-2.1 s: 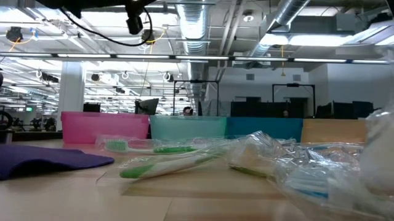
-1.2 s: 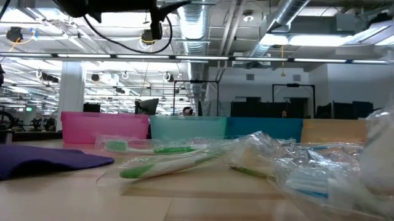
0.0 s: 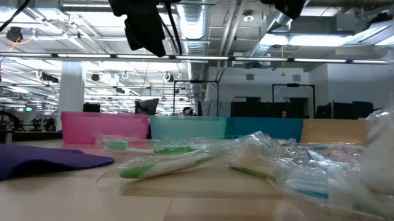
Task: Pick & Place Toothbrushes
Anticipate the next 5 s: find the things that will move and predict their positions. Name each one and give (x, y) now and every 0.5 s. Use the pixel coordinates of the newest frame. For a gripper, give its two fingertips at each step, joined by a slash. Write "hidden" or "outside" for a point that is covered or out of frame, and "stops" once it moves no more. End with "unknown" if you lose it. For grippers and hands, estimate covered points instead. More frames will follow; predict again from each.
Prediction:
wrapped green and white toothbrush: (154, 147) (154, 147) (154, 147) (154, 147) (154, 147) (154, 147) (154, 147) (154, 147) (154, 147) (159, 133) (165, 97)
robot's left gripper: (162, 55)/(161, 41) (156, 67)/(159, 57) (146, 40)/(151, 21) (147, 8)/outside (145, 2)/outside (147, 2)/outside outside outside outside outside outside
robot's right gripper: outside/(262, 3) (257, 19)/(249, 48) (236, 38)/(231, 65) (218, 89)/(214, 107) (194, 95)/(193, 112) (198, 103)/(197, 116) (193, 122)/(193, 130) (203, 135)/(201, 139) (204, 165)/(202, 160) (215, 164)/(215, 164) (179, 92)/(180, 93)

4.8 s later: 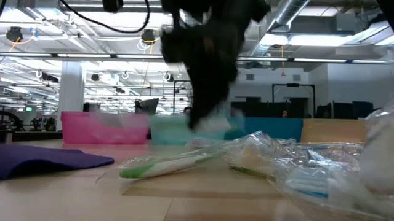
wrapped green and white toothbrush: (163, 122) (168, 58) (171, 20) hidden hidden hidden hidden hidden hidden hidden hidden
robot's right gripper: (195, 129)/(195, 129) (169, 53)/(170, 55) outside outside outside outside outside outside outside stops

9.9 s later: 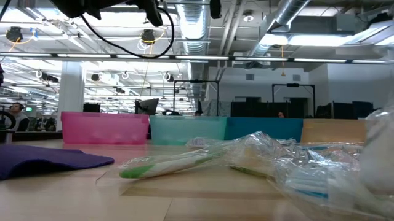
wrapped green and white toothbrush: hidden hidden hidden (277, 64) (295, 78) (307, 96) (312, 114) hidden hidden hidden hidden
robot's left gripper: outside outside (188, 8)/outside (187, 7)/outside (188, 17)/outside (186, 27)/(188, 12) (186, 26)/(187, 10) (184, 33)/(186, 18) stops
robot's right gripper: outside outside outside (264, 59)/(264, 59) (290, 79)/(290, 79) (292, 104)/(293, 104) (306, 120)/(307, 120) (340, 122)/(341, 122) (345, 131)/(349, 130) (343, 131)/(347, 130) (330, 126)/(343, 124)

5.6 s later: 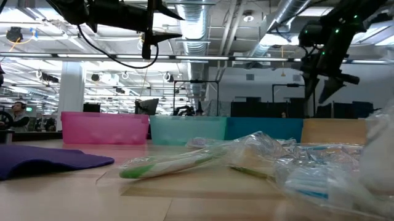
robot's left gripper: (182, 34)/(185, 20) (181, 35)/(184, 22) (182, 34)/(184, 20) (185, 27)/(186, 12) outside outside outside outside outside stops
robot's right gripper: (306, 100)/(318, 103) (280, 71)/(288, 80) (259, 28)/(261, 42) outside/(252, 11) outside/(245, 1) (222, 22)/(226, 35) (198, 12)/(200, 26) outside outside outside outside

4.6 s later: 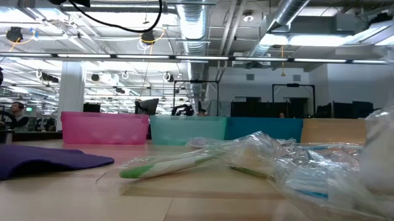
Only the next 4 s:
wrapped blue and white toothbrush: (329, 187) (329, 187) (329, 187) (329, 187) (329, 187) (329, 187) (328, 187) (323, 189) (317, 190)
robot's right gripper: outside outside (267, 26)/(259, 33) (330, 51)/(309, 58) (352, 87)/(332, 93) (320, 112)/(299, 115) (328, 113)/(262, 121) (298, 131)/(253, 138) (283, 144)/(247, 145)

